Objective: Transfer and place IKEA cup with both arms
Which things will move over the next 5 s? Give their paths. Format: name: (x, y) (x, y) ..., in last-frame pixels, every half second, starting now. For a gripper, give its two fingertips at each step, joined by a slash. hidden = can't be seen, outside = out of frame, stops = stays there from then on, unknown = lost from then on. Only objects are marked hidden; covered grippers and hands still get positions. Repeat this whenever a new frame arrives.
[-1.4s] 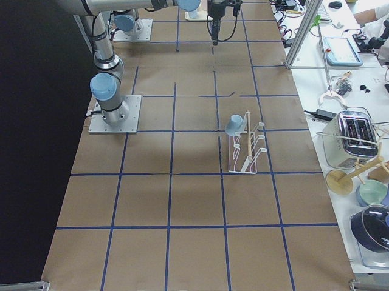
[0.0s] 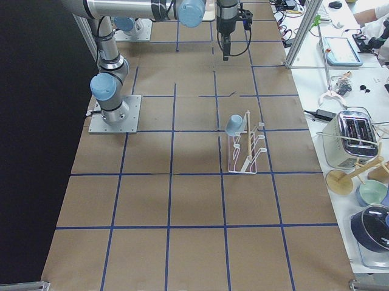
light blue cup: (234, 125) (234, 125) (234, 125) (234, 125) (234, 125) (234, 125) (233, 126) (233, 126) (231, 117) (227, 99) (224, 80)
robot's right gripper: (225, 48)/(226, 61) (240, 93)/(243, 109) (238, 109)/(240, 124) (234, 110)/(236, 126) (233, 113)/(235, 128) (237, 116)/(239, 131) (238, 118)/(240, 130) (237, 118)/(239, 129) (240, 114)/(242, 125) (240, 101)/(242, 112) (233, 76)/(235, 88)

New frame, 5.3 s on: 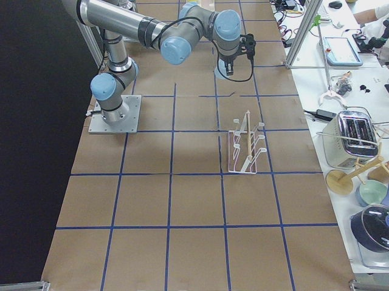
robot's right gripper: (228, 57)/(229, 70) (227, 25)/(226, 40) outside/(223, 13) outside/(217, 1) stops

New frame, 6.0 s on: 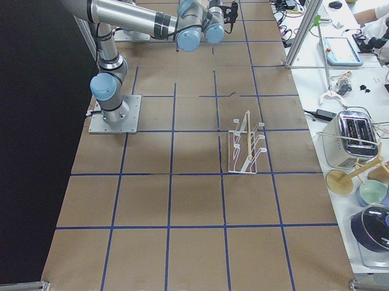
robot's left gripper: outside outside outside outside outside outside outside (193, 1)/(193, 1) (196, 5)/(196, 4) (202, 3)/(202, 3) (206, 3)/(206, 4)
robot's right gripper: outside/(215, 1) outside/(215, 1) outside/(215, 1) outside outside/(215, 3) outside/(224, 9) outside/(228, 22) (232, 19)/(228, 39) (223, 32)/(221, 46) (221, 36)/(220, 48) (220, 35)/(219, 48)

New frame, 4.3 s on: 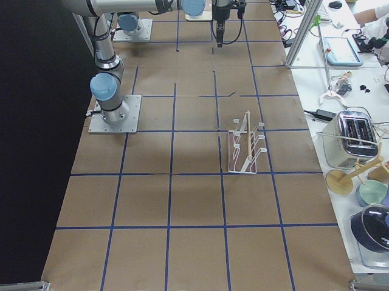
robot's left gripper: (199, 4)/(199, 4) (205, 3)/(205, 3) (207, 4)/(207, 5) (208, 6)/(208, 6) (209, 8)/(209, 8) (209, 9)/(209, 9) (209, 5)/(210, 10) outside/(213, 5) outside/(213, 1) outside outside

